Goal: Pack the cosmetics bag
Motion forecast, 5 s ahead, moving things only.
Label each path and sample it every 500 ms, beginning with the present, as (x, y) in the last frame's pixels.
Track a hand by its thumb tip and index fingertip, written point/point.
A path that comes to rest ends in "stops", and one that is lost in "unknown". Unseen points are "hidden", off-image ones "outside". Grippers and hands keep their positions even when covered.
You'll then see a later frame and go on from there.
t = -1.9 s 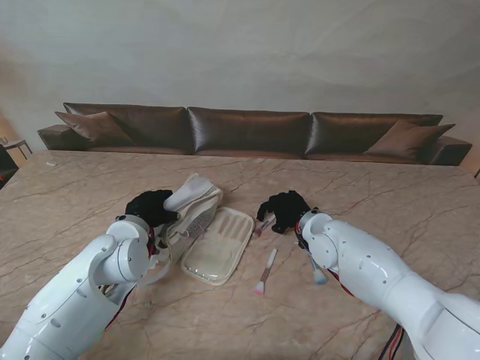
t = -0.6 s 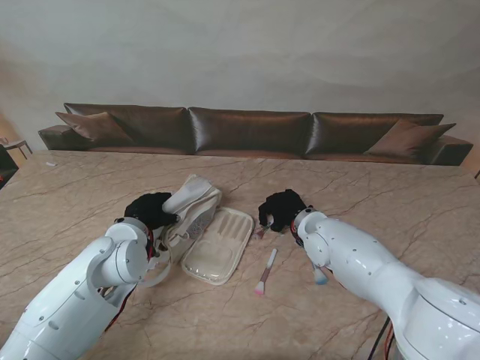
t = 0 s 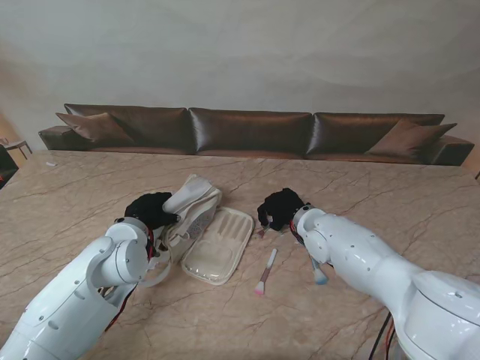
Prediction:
small mauve makeup brush: (269, 224) (275, 225) (265, 221) (241, 229) (221, 236) (219, 239) (218, 241) (222, 242) (223, 243) (225, 245) (225, 249)
right hand: (271, 226)/(264, 224) (276, 227)/(269, 225) (265, 222)/(259, 220) (240, 230)/(234, 229) (220, 237)/(214, 236) (217, 240)/(209, 240) (215, 244)/(207, 243) (220, 245)/(213, 245) (222, 244)/(215, 244) (224, 247)/(216, 246) (227, 247)/(220, 247)

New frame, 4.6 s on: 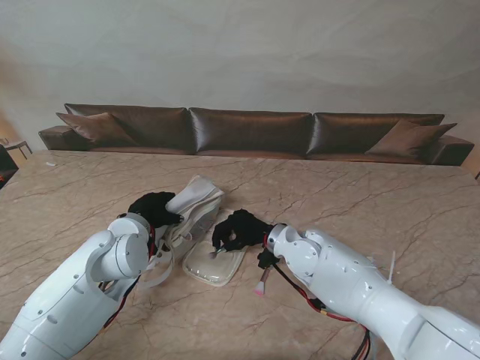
small mauve makeup brush: (225, 245) (225, 249) (226, 254) (226, 255) (226, 255) (226, 255) (227, 254) (232, 244) (236, 237) stops
right hand: (224, 247)/(217, 247) (227, 247)/(220, 247) (231, 247)/(224, 247) (230, 251)/(220, 248) (226, 257)/(213, 251) (223, 264)/(211, 259) (224, 263)/(218, 263) (230, 252)/(224, 251) (239, 242)/(230, 236) (267, 241)/(252, 232) (305, 245)/(286, 243)

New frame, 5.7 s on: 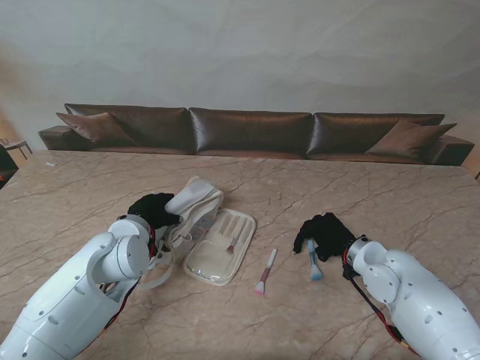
blue makeup brush: (313, 258) (308, 252) (300, 247) (301, 246) (301, 246) (300, 247) (299, 248) (299, 249) (299, 252) (298, 253) (286, 243)
right hand: (318, 252)/(297, 251) (308, 258)/(301, 251) (295, 246)/(293, 241) (300, 243)/(296, 236) (306, 250)/(298, 238) (307, 252)/(299, 240) (306, 252)/(300, 242) (306, 251)/(301, 245) (306, 253)/(301, 247) (304, 253)/(298, 247) (292, 243)/(285, 238)

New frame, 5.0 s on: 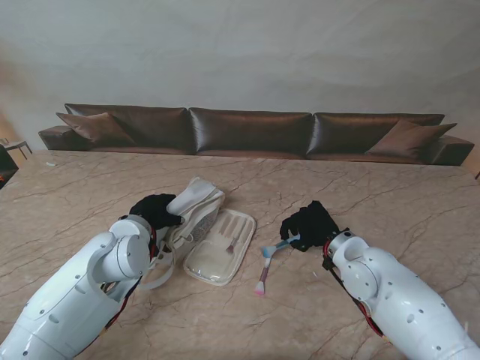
blue makeup brush: (286, 243) (254, 234) (223, 229) (214, 239) (210, 244) (209, 245) (210, 245) (212, 243) (214, 239) (215, 241) (218, 244)
right hand: (292, 243)/(284, 238) (260, 236)/(252, 230) (228, 230)/(220, 226) (215, 242)/(207, 237) (212, 247)/(204, 242) (212, 248)/(204, 243) (214, 247)/(205, 242) (216, 244)/(208, 240) (218, 241)/(210, 237) (218, 243)/(209, 238) (222, 246)/(214, 241)

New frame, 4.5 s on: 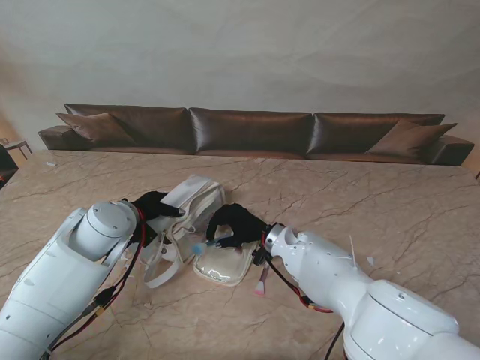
blue makeup brush: (215, 241) (218, 244) (220, 245) (220, 246) (222, 245) (223, 244) (218, 244) (218, 244) (221, 248) stops
pink makeup brush with white tip: (265, 272) (265, 272) (265, 272) (265, 272) (266, 271) (267, 270) (267, 270) (268, 270) (270, 271) (272, 271) (276, 270)
right hand: (217, 244)/(209, 238) (222, 246)/(214, 241) (223, 247)/(216, 242) (223, 247)/(215, 243) (225, 247)/(217, 242) (224, 246)/(216, 241) (218, 247)/(211, 242) (219, 247)/(211, 242) (223, 251)/(215, 246) (225, 252)/(216, 247) (228, 252)/(219, 247)

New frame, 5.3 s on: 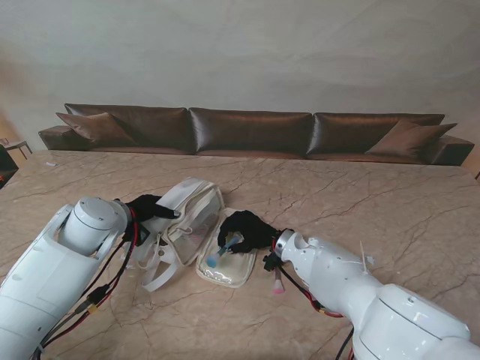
blue makeup brush: (227, 247) (230, 247) (231, 246) (228, 245) (229, 241) (233, 238) (234, 233) stops
right hand: (230, 249)/(221, 245) (234, 248)/(224, 245) (235, 246)/(225, 244) (233, 243)/(224, 241) (236, 237)/(226, 236) (239, 235)/(230, 234) (239, 229)/(228, 220) (241, 228)/(231, 222) (248, 219)/(234, 221) (250, 217)/(235, 211) (273, 249)/(258, 243)

